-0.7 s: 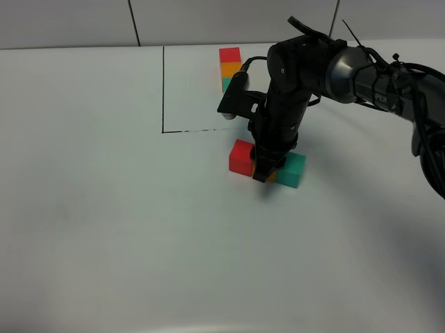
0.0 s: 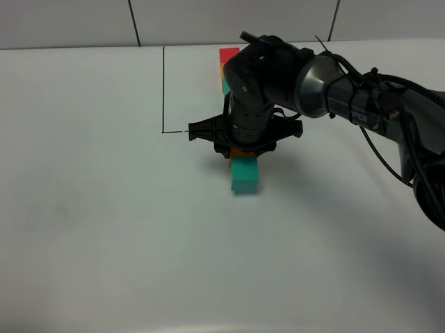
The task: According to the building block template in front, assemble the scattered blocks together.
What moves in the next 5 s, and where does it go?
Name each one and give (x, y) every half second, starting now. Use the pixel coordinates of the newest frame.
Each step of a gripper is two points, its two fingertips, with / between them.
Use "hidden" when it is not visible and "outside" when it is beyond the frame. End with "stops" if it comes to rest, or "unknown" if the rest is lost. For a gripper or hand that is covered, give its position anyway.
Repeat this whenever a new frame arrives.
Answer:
orange block: (242, 154) (242, 167) (242, 173) stops
teal block: (245, 175) (246, 188) (247, 195) stops
black robot gripper: (227, 157)/(257, 156) (228, 172)/(257, 170) (219, 179)/(266, 174) (212, 181)/(274, 173) (255, 141)/(318, 127) (323, 134)/(356, 130) (392, 152)/(410, 163) outside outside outside outside

